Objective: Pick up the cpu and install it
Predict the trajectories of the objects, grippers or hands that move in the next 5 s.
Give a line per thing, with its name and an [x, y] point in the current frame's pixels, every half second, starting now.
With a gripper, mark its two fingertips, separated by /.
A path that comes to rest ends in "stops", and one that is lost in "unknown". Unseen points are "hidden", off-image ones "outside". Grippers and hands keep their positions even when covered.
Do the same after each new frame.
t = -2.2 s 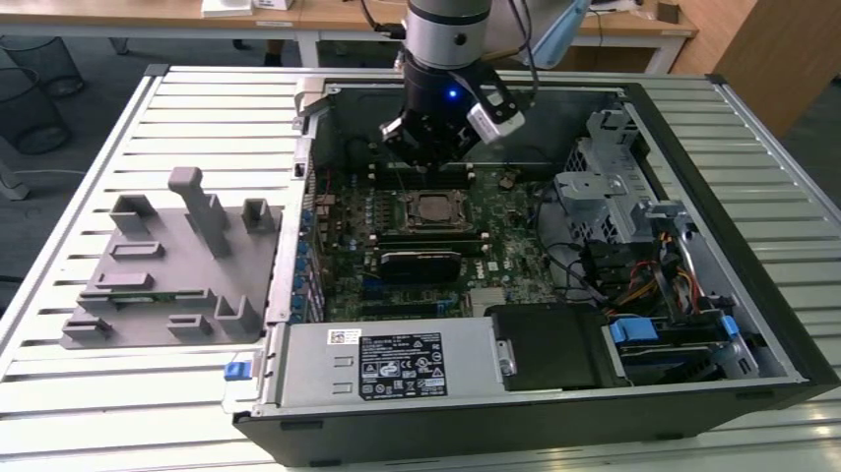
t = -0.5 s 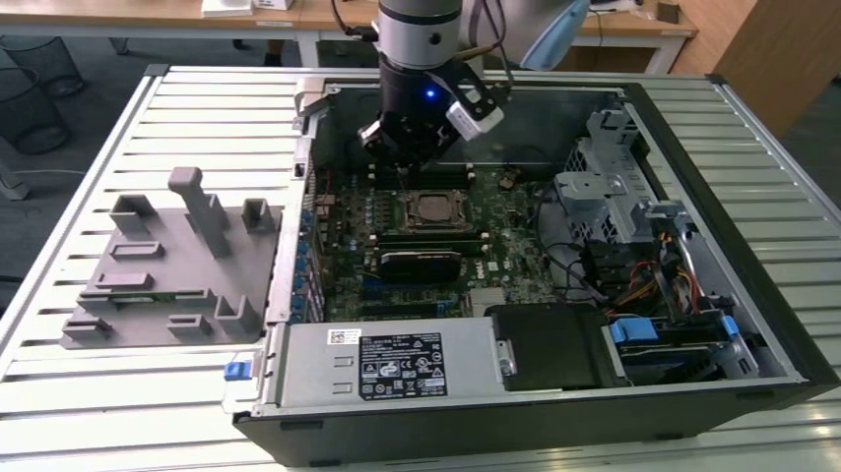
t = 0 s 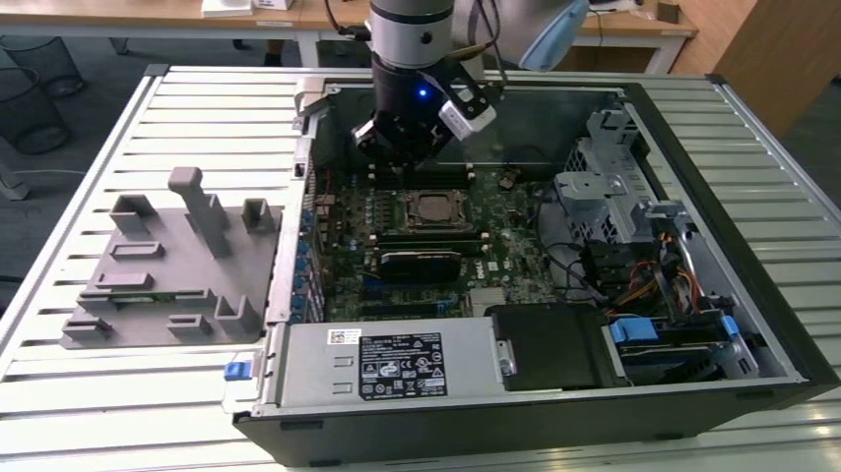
gripper: [406, 190]/[405, 190] [404, 190]/[404, 190] [402, 190]/[402, 190] [398, 190]/[397, 190] [393, 188]/[392, 188] [390, 185]/[390, 185] [387, 183]/[387, 183] [386, 178]/[386, 178] [387, 175]/[386, 175] [389, 173]/[388, 173] [395, 173]/[394, 173]

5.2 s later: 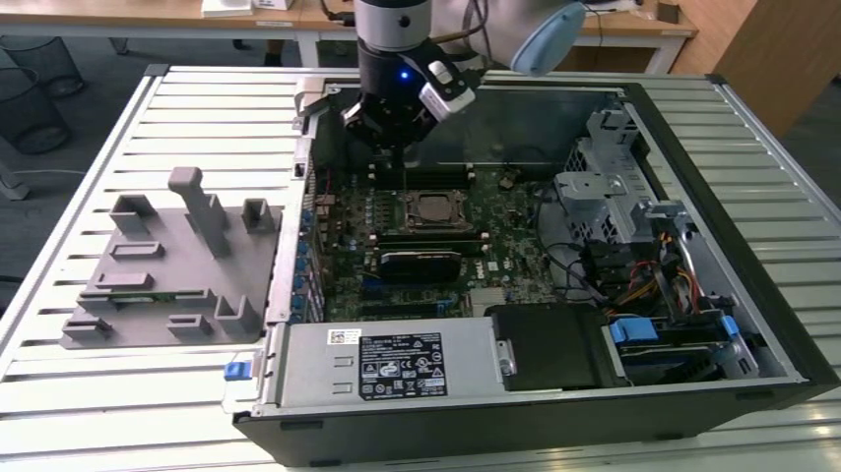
metal CPU socket lever: [405, 173] [406, 173] [419, 178] [428, 181] stops
gripper: [396, 173]/[395, 173] [396, 174]/[396, 174] [403, 174]/[402, 174] [409, 173]/[408, 173] [409, 174]/[409, 174] [410, 175]/[409, 175] [410, 175]/[410, 175] [411, 177]/[411, 177] [417, 178]/[416, 178] stops

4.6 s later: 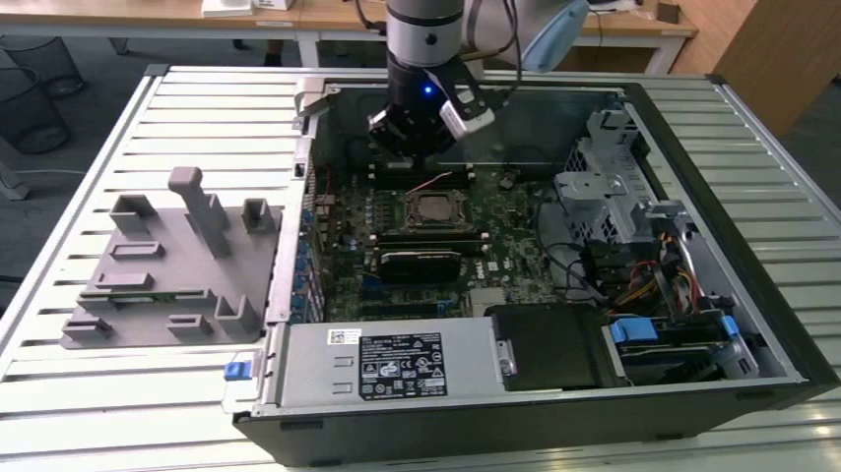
gripper: [417, 180]/[416, 180] [420, 182]/[419, 182] [423, 182]/[422, 182] [423, 181]/[423, 181] [426, 181]/[426, 181] [429, 182]/[429, 182] [431, 182]/[430, 182] [434, 183]/[433, 183] [437, 184]/[437, 184] stops

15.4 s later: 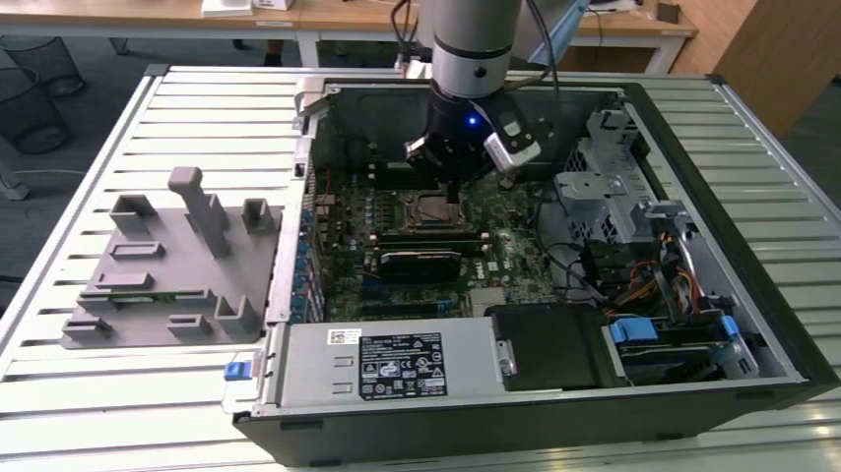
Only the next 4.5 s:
gripper: [450, 205]/[450, 205] [449, 207]/[448, 207] [448, 210]/[447, 210] [449, 216]/[449, 216] [449, 219]/[448, 219] [449, 223]/[449, 223] [444, 224]/[444, 224] [431, 225]/[431, 225] stops

